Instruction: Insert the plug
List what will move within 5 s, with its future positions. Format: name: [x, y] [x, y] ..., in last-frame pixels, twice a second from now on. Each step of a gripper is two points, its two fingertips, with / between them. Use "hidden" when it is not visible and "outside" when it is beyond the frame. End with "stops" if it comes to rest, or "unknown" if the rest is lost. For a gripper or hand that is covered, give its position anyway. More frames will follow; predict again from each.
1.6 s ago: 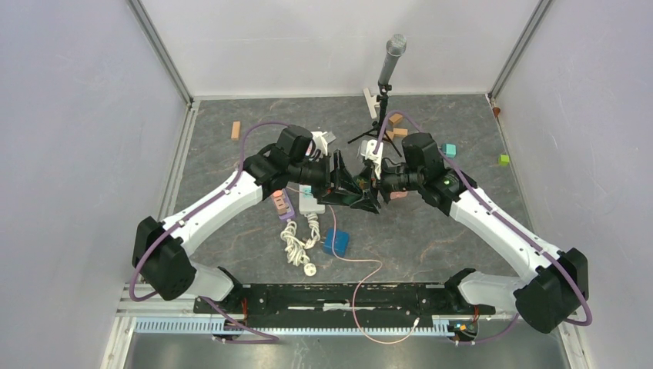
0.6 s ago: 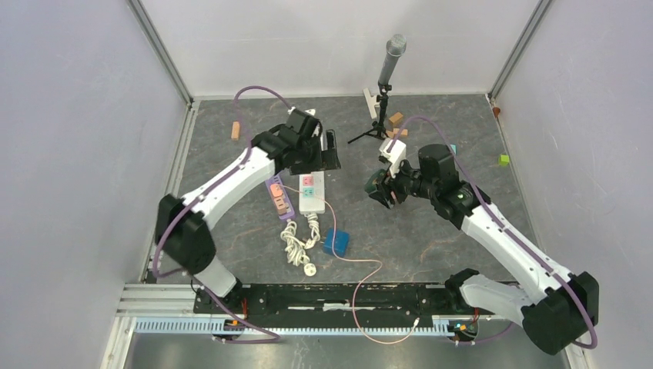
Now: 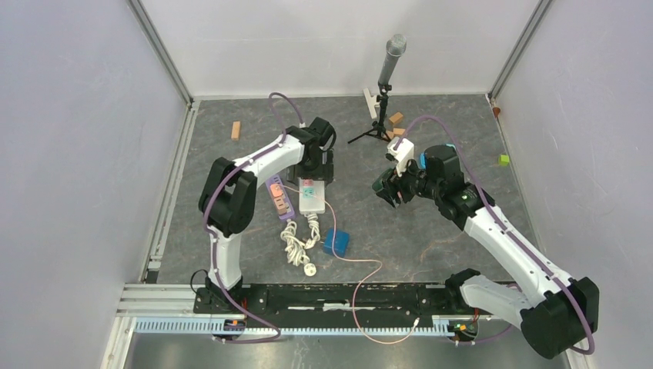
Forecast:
dark green cube adapter: [384, 187] [380, 187] [376, 187] [370, 180] [356, 164] [348, 166] [348, 171] [346, 175] [346, 180] stops
white power strip: [312, 170] [317, 187] [322, 203] [322, 209] [321, 209] [326, 212] [334, 216] stops
robot's left gripper: [299, 184]/[325, 184] [301, 197]/[325, 200] [305, 222]/[328, 229] [308, 213]/[334, 220] [302, 193]/[326, 190] [315, 209]/[333, 202] [313, 201]/[334, 193] [293, 169]/[317, 163] [291, 177]/[314, 171] stops
robot's right gripper: [377, 191]/[389, 177] [374, 191]/[386, 176] [370, 191]/[381, 176] [365, 186]/[375, 171] [347, 169]/[356, 156] [343, 172]/[351, 160] [344, 181]/[352, 169] [339, 184]/[346, 172] [340, 189]/[348, 176] stops

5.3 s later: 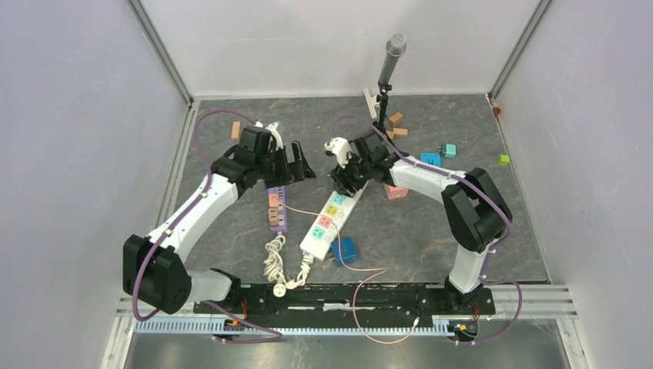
blue cube adapter: [344, 251] [344, 251] [344, 251] [344, 251] [344, 251] [344, 251] [346, 252] [347, 252] [350, 251] [352, 232] [354, 206]
robot's left gripper: [291, 181]/[314, 175] [290, 180]/[313, 174] [267, 169]/[293, 162] [280, 181]/[303, 172] [321, 209]/[343, 211] [325, 189]/[349, 192] [340, 184]/[364, 187] [335, 220]/[354, 231] [332, 241]/[347, 260] [338, 244]/[349, 262] [350, 231]/[361, 248]
robot's right gripper: [340, 192]/[348, 178] [342, 194]/[350, 180] [344, 171]/[363, 150] [378, 159]/[406, 147] [373, 202]/[394, 189] [366, 256]/[377, 242] [368, 285]/[372, 269] [361, 280]/[360, 268] [361, 274]/[360, 259] [365, 218]/[378, 198] [376, 184]/[398, 168]

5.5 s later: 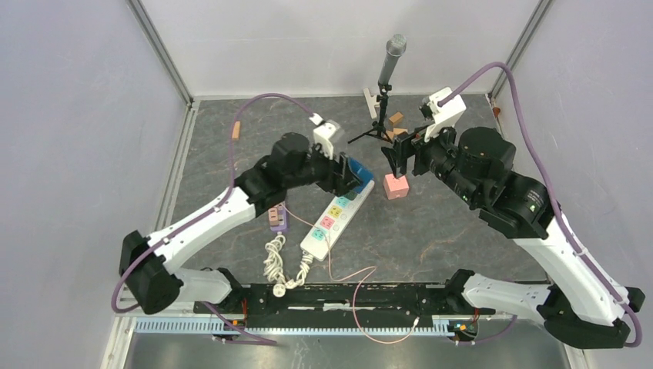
blue cube adapter: [356, 177] [352, 177] [349, 176] [348, 169] [349, 161] [349, 155] [350, 154] [350, 154] [353, 158] [371, 166] [374, 178]
robot's left gripper: [348, 172]/[363, 182] [338, 166]/[349, 178] [344, 168]/[350, 186] [335, 162]/[345, 182] [343, 144]/[349, 168] [345, 143]/[349, 163] [349, 146]/[350, 165] [349, 147]/[348, 165] [348, 145]/[349, 172] [348, 164]/[359, 199] [362, 172]/[368, 206]
robot's right gripper: [383, 144]/[413, 128] [375, 150]/[397, 140] [372, 154]/[391, 144] [370, 153]/[390, 144] [363, 149]/[379, 153] [360, 143]/[365, 153] [356, 144]/[356, 158] [350, 150]/[350, 161] [351, 153]/[355, 159] [372, 163]/[384, 154] [371, 175]/[381, 166]

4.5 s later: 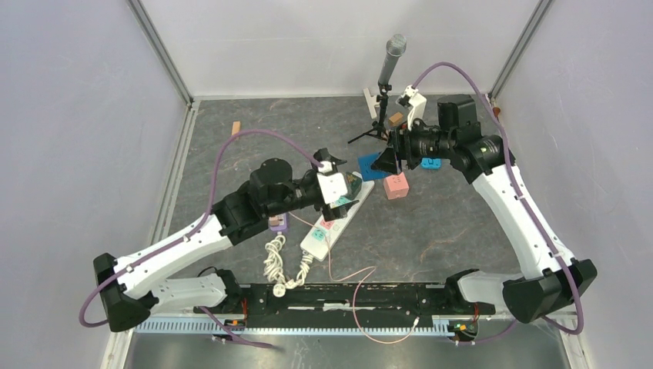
blue cube adapter: [372, 166] [374, 179] [373, 182] [376, 181] [373, 182] [369, 181] [368, 180] [380, 191] [380, 197] [350, 197] [336, 194]
robot's left gripper: [348, 164]/[359, 199] [362, 172]/[369, 205] [367, 165]/[375, 197] [371, 168]/[379, 190] [370, 170]/[378, 192] [370, 170]/[377, 192] [365, 162]/[379, 192] [335, 176]/[357, 186] [320, 201]/[343, 194] [302, 222]/[327, 214] [284, 225]/[310, 218]
robot's right gripper: [372, 164]/[384, 155] [371, 175]/[381, 166] [369, 176]/[380, 169] [367, 174]/[378, 169] [365, 181]/[379, 174] [360, 185]/[370, 182] [364, 187]/[375, 181] [375, 196]/[387, 187] [377, 201]/[389, 191] [347, 204]/[357, 191] [333, 201]/[343, 187]

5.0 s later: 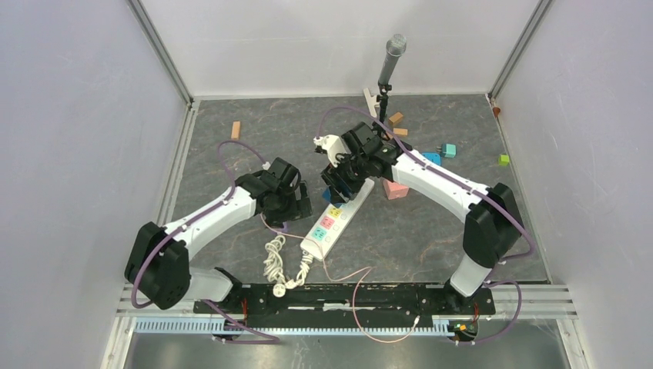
robot's left gripper: [284, 225]/[311, 217] [287, 210]/[313, 202] [284, 198]/[309, 191] stops
robot's right gripper: [332, 200]/[342, 186] [331, 205]/[340, 192] [331, 210]/[341, 196] stops

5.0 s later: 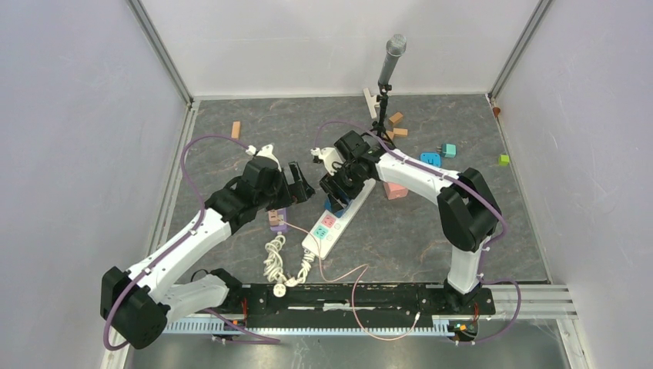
robot's left gripper: [288, 198]/[312, 190] [288, 198]/[313, 191] [289, 198]/[313, 191] [289, 198]/[313, 191] [286, 196]/[311, 188] [285, 195]/[310, 188] [287, 183]/[311, 176] [290, 182]/[314, 176] stops
robot's right gripper: [334, 210]/[344, 198] [336, 210]/[345, 198] [340, 211]/[349, 197] [342, 211]/[351, 197] [341, 214]/[350, 199] [338, 215]/[347, 199] [333, 195]/[347, 172] [375, 180]/[399, 162] [391, 186]/[415, 174] [386, 194]/[403, 185] [388, 188]/[404, 178]

